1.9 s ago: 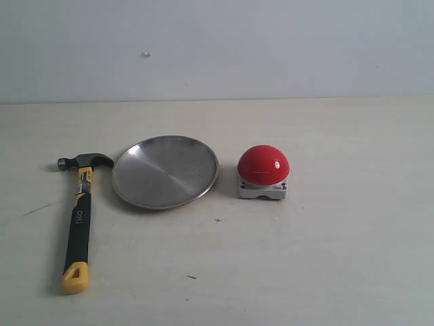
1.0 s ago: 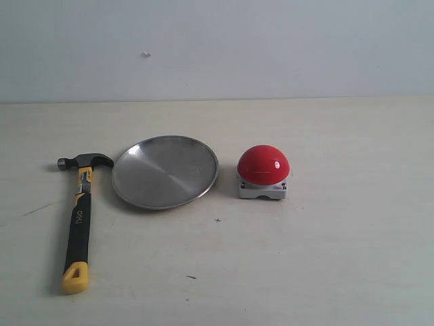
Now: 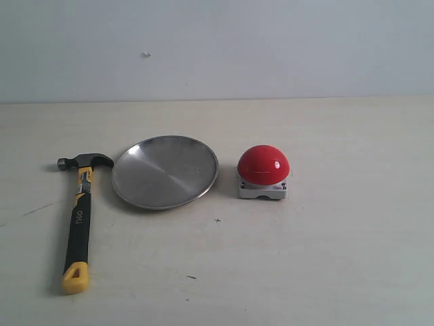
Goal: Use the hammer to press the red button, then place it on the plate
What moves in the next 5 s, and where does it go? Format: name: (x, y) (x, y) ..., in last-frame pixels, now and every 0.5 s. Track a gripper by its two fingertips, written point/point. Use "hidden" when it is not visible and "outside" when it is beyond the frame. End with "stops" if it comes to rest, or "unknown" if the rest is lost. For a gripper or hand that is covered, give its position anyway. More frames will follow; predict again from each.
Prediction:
robot's left gripper: outside outside outside outside (56, 87)/(56, 87) (21, 20)/(21, 20) outside outside (66, 171)/(94, 164) (68, 169)/(95, 164) (73, 177)/(100, 172)

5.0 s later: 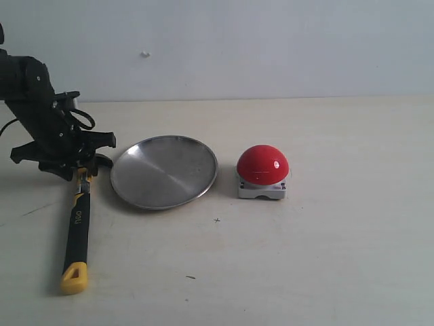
black and yellow hammer: (80, 219) (80, 219) (80, 219) (78, 219) (68, 222) (70, 217) (90, 199) (114, 183) (153, 171) (174, 166) (176, 167)
robot's left gripper: (73, 177)/(100, 172) (74, 184)/(100, 179) (71, 183)/(98, 179) (74, 183)/(101, 179) (75, 183)/(93, 181) (73, 166)/(92, 164) (85, 151)/(101, 146) (125, 121)/(137, 113) (153, 116)/(161, 105) (168, 108)/(174, 97) (170, 107)/(176, 96)

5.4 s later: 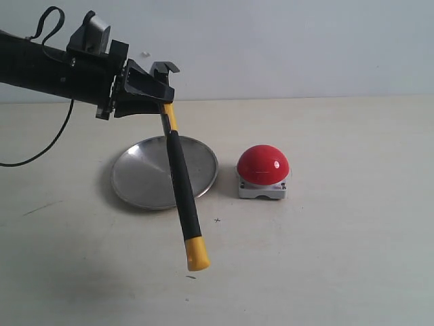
black and yellow hammer: (178, 167) (178, 167) (181, 164) (181, 163) (181, 163) (183, 161) (185, 165) (183, 173) (184, 156) (217, 137) (338, 145)
robot's left gripper: (170, 107)/(176, 96) (170, 107)/(176, 96) (171, 104)/(177, 93) (171, 104)/(177, 92) (171, 104)/(177, 92) (171, 103)/(177, 91) (167, 110)/(179, 90) (145, 130)/(160, 109) (120, 126)/(131, 115) (60, 134)/(60, 134) outside
robot's right gripper: outside (352, 165)/(357, 165) (214, 126)/(239, 128) (171, 170)/(209, 159) (162, 194)/(199, 185) (168, 201)/(185, 197) (169, 202)/(185, 199) (170, 197)/(186, 193) (171, 182)/(187, 179) (203, 169)/(220, 165) (344, 172)/(363, 166)

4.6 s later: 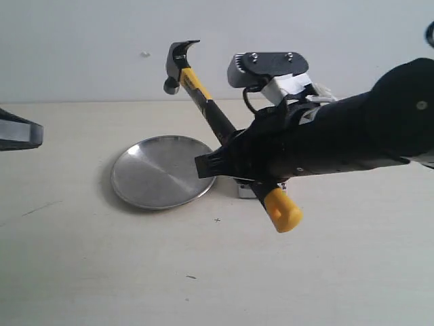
black and yellow hammer: (226, 133) (366, 148) (387, 153) (378, 142) (376, 139) (375, 139) (361, 162) (337, 172) (340, 179) (371, 182) (349, 152)
robot's left gripper: (36, 134)/(36, 134) outside outside outside outside stops
robot's right gripper: (214, 162)/(231, 158) (355, 180)/(376, 175) (372, 187)/(393, 184) (361, 174)/(382, 170) (359, 170)/(380, 167) (359, 171)/(380, 167) (353, 201)/(373, 196) (313, 196)/(330, 193) (323, 201)/(341, 198) (364, 213)/(381, 210) (327, 175)/(344, 173)

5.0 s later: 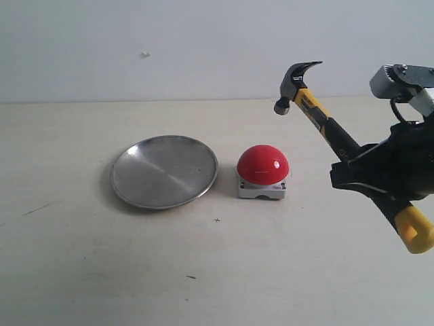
black and yellow hammer: (351, 153) (333, 135) (337, 136) (355, 142) (350, 176) (330, 179) (310, 180) (323, 164) (332, 124) (321, 135) (269, 112)
robot's right gripper: (330, 177)/(346, 176) (307, 163)/(324, 159) (322, 163)/(338, 160) (339, 173)/(356, 169) (340, 205)/(355, 198) (334, 192)/(352, 191) (295, 203)/(312, 200) (304, 197)/(322, 195) (316, 132)/(336, 131) (311, 226)/(328, 221) (226, 131)/(243, 135)

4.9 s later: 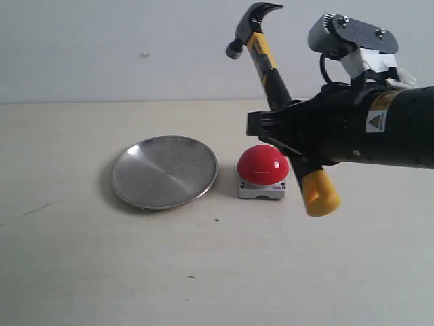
black and yellow hammer: (282, 109) (186, 134) (162, 151) (163, 167) stops
robot's right gripper: (253, 130)/(271, 132) (161, 145)/(174, 153) (141, 158)/(152, 166) (143, 175)/(154, 183) (145, 177)/(156, 185) (148, 177)/(159, 185) (148, 177)/(160, 184) (147, 179)/(158, 186) (139, 174)/(163, 189) (140, 158)/(168, 172) (180, 177)/(181, 177)

